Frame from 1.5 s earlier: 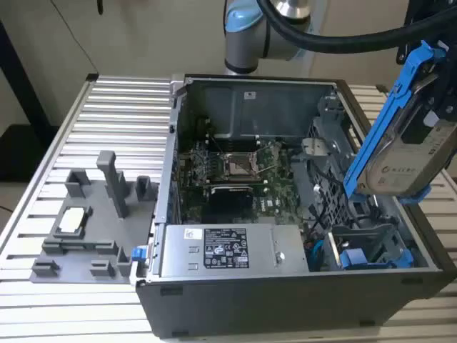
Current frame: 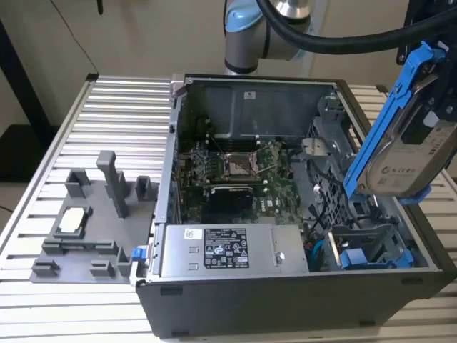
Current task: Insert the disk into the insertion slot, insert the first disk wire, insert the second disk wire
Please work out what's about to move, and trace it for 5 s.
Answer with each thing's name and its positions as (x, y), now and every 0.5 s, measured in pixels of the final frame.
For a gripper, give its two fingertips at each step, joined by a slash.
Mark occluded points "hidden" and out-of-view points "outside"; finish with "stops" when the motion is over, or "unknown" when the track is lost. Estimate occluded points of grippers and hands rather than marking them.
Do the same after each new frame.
hard disk in blue caddy: (414, 130) (413, 135) (412, 140) (409, 145) (407, 150) (405, 155) (403, 160) (402, 162) (401, 165) (400, 168) (398, 172)
gripper: (383, 134)/(390, 147) (381, 137)/(388, 149) (379, 140)/(386, 153) (376, 146)/(383, 159) (374, 151)/(380, 163) (371, 155)/(378, 168) (369, 158)/(377, 170) (369, 159)/(376, 171) (367, 162)/(374, 174) (366, 165)/(373, 177) (364, 168)/(371, 181)

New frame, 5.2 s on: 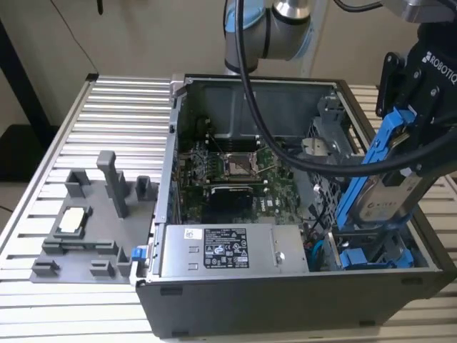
hard disk in blue caddy: (398, 174) (397, 177) (395, 180) (394, 183) (393, 185) (393, 185) (393, 188) (393, 190) (392, 192) (391, 195) (390, 198)
gripper: (364, 170)/(371, 182) (362, 172)/(369, 185) (361, 175)/(368, 187) (360, 177)/(367, 189) (360, 178)/(366, 190) (359, 178)/(366, 190) (360, 181)/(367, 193) (360, 183)/(367, 196) (359, 185)/(366, 197) (358, 187)/(365, 199) (358, 189)/(364, 201)

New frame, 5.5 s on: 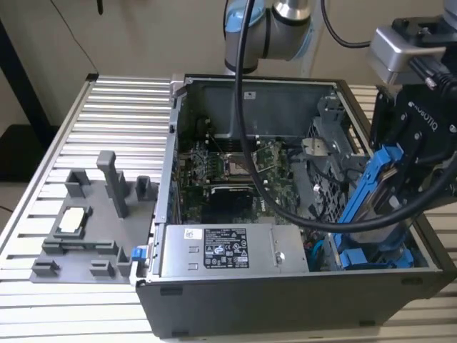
hard disk in blue caddy: (389, 201) (388, 203) (387, 206) (386, 209) (385, 211) (384, 212) (383, 213) (379, 220) (375, 227) (371, 234) (367, 242)
gripper: (356, 192)/(362, 205) (353, 196)/(359, 209) (351, 200)/(356, 212) (350, 200)/(356, 212) (350, 201)/(355, 213) (349, 202)/(354, 214) (349, 202)/(354, 214) (348, 200)/(355, 216) (350, 197)/(358, 214) (354, 190)/(362, 207) (358, 189)/(366, 205)

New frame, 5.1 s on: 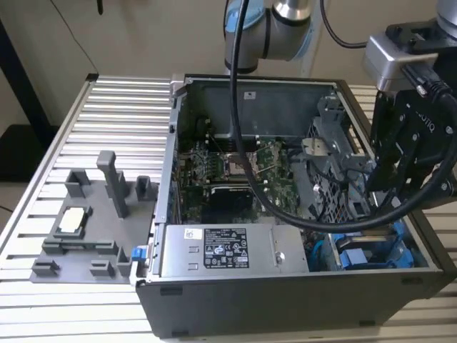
gripper: (360, 188)/(368, 205) (367, 187)/(375, 204) (367, 187)/(375, 204) (372, 187)/(381, 203) (377, 185)/(386, 202) (372, 179)/(381, 195) (371, 176)/(380, 191) (371, 175)/(380, 190) (371, 178)/(380, 192) (373, 182)/(377, 190) (373, 183)/(377, 189)

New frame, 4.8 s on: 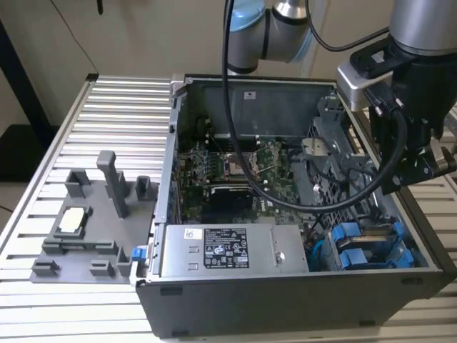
black disk wire: (356, 184) (358, 183) (359, 184) (361, 187) (364, 190) (364, 190) (363, 190) (362, 190) (362, 191) stops
gripper: (373, 183)/(377, 190) (374, 184)/(377, 189) (375, 187)/(378, 192) (378, 194)/(381, 199) (381, 201)/(384, 206) (381, 203)/(384, 208) (378, 197)/(381, 203) (375, 198)/(378, 203) (372, 200)/(375, 206) (372, 203)/(374, 208) (371, 205)/(374, 210)

